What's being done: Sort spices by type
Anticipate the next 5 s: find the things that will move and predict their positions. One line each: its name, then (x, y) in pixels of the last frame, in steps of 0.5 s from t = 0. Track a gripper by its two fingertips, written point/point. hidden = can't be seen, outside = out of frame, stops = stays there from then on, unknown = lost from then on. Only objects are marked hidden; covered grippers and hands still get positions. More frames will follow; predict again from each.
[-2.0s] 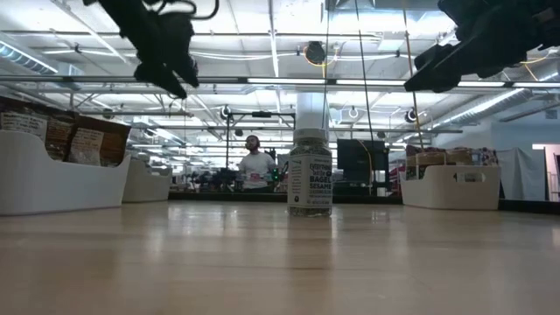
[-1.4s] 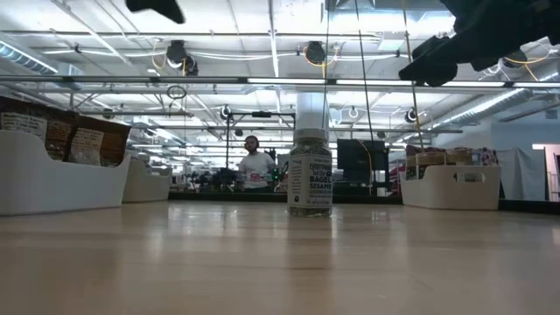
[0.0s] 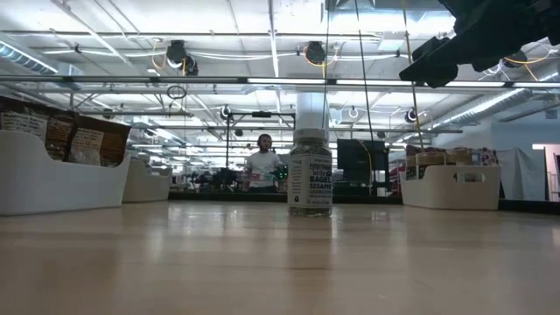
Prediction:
spice jar with white label: hidden hidden hidden hidden hidden hidden hidden (166, 134) (157, 151) hidden hidden
robot's left gripper: outside outside outside outside outside (141, 56)/(149, 44) (145, 97)/(161, 98) (154, 122)/(171, 121) (145, 138)/(161, 139) (139, 141)/(156, 143) (141, 144)/(161, 145)
robot's right gripper: (427, 62)/(403, 76) (427, 62)/(403, 76) (427, 62)/(403, 75) (426, 62)/(403, 75) (427, 62)/(403, 75) (427, 63)/(403, 76) (428, 65)/(404, 77) (425, 69)/(401, 78) (419, 75)/(398, 82) (420, 76)/(399, 84) (422, 79)/(400, 87)

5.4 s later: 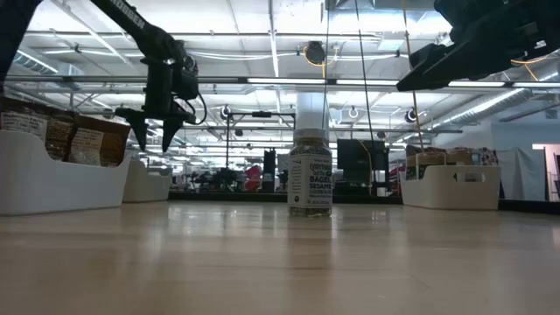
robot's left gripper: (142, 149)/(163, 151) (153, 149)/(172, 151) (145, 161)/(161, 164) (140, 174)/(157, 177) (130, 186)/(148, 191) (136, 184)/(153, 188) (141, 184)/(153, 187) (149, 182)/(152, 182) (142, 169)/(154, 172) (136, 164)/(152, 169) (129, 173)/(145, 179)

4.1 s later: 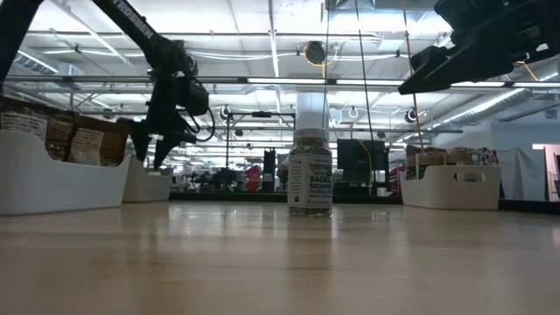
robot's left gripper: (140, 165)/(154, 169) (135, 166)/(151, 172) (129, 173)/(146, 179) (125, 181)/(142, 186) (130, 184)/(146, 189) (132, 182)/(148, 188) (135, 185)/(151, 190) (138, 183)/(151, 187) (137, 181)/(150, 185) (132, 180)/(146, 185) (131, 179)/(153, 187)

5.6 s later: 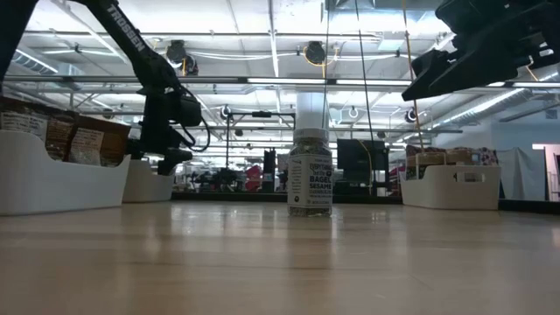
spice jar with white label: hidden hidden hidden hidden hidden hidden (208, 98) (253, 48) (295, 3) (299, 15) (299, 11)
white plastic bin: (141, 180) (144, 181) (152, 182) stops
robot's left gripper: (134, 184)/(158, 190) (132, 187)/(155, 196) (140, 195)/(161, 201) (143, 196)/(159, 200) (151, 183)/(166, 186) (161, 157)/(176, 158) (205, 112)/(217, 104) (273, 52)/(275, 31) (311, 8)/outside (314, 27)/(316, 4) (314, 23)/(316, 0)
robot's right gripper: (429, 91)/(406, 97) (429, 91)/(405, 96) (427, 89)/(404, 94) (427, 88)/(404, 94) (427, 88)/(404, 94) (425, 85)/(403, 92) (410, 55)/(390, 65) (390, 4)/(374, 23) outside/(346, 5) outside/(336, 8) outside/(324, 23)

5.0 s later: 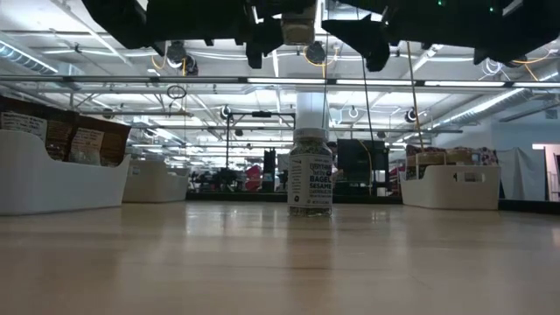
spice jar with white label: (299, 11) (299, 16) (299, 20) (302, 25) (309, 31) (312, 38) (313, 43) (313, 41) stops
robot's left gripper: (314, 23)/(316, 0) (313, 32)/(316, 11) (313, 33)/(317, 12) (312, 37)/(316, 16) (308, 42)/(314, 13) outside (319, 17)/outside (317, 25)/(323, 10) (321, 14)/outside stops
robot's right gripper: outside/(324, 23) outside/(320, 24) outside/(294, 23) outside/(294, 16) (298, 1)/(299, 14) (303, 25)/(302, 35) (304, 33)/(302, 42) (304, 26)/(301, 36) (304, 27)/(302, 37) (304, 23)/(301, 33) (304, 22)/(301, 33)

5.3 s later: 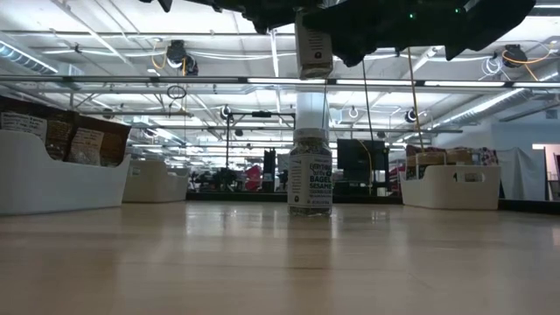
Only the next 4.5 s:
spice jar with white label: (313, 38) (244, 77) (182, 116) (174, 140) (176, 161) (174, 172) hidden hidden hidden hidden
robot's left gripper: (321, 11)/outside (269, 42)/(278, 39) (187, 98)/(202, 103) (175, 127)/(191, 132) (169, 148)/(185, 152) (175, 157)/(191, 163) (176, 148)/(197, 155) (215, 89)/(233, 83) (274, 45)/(282, 23) (323, 92)/(349, 83)
robot's right gripper: (304, 21)/(301, 34) (320, 36)/(322, 46) (323, 37)/(322, 48) (329, 55)/(325, 65) (329, 54)/(325, 64) (327, 50)/(324, 60) (328, 51)/(325, 62) (349, 35)/(343, 51) outside/(376, 16) (411, 16)/(388, 40)

